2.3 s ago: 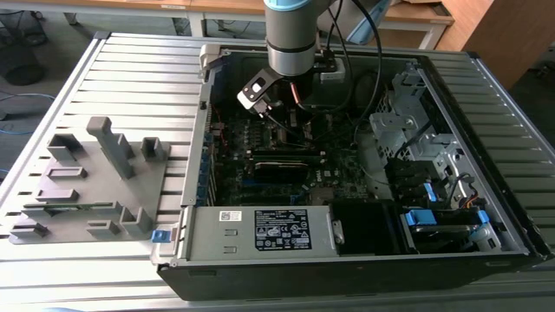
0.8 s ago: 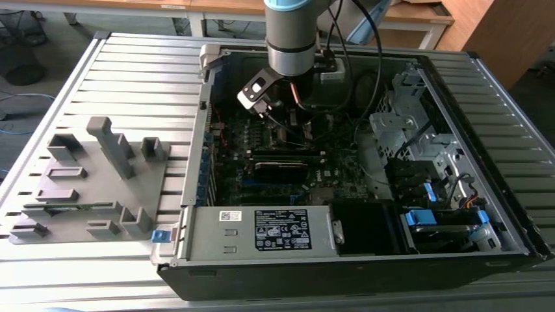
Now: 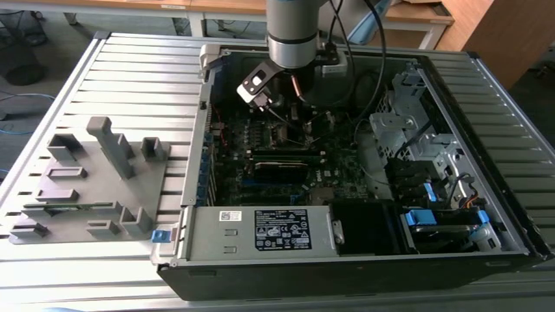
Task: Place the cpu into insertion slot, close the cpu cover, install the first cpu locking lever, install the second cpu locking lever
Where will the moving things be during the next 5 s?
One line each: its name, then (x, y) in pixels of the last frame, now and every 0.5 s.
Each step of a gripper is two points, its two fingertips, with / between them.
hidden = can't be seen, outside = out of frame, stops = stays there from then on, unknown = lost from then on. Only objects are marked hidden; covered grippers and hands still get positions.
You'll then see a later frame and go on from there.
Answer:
gripper: (297, 142)/(295, 123) (297, 139)/(295, 120) (297, 139)/(295, 120) (297, 139)/(295, 120) (297, 136)/(296, 124) (297, 133)/(296, 127) (293, 134)/(292, 127) stops

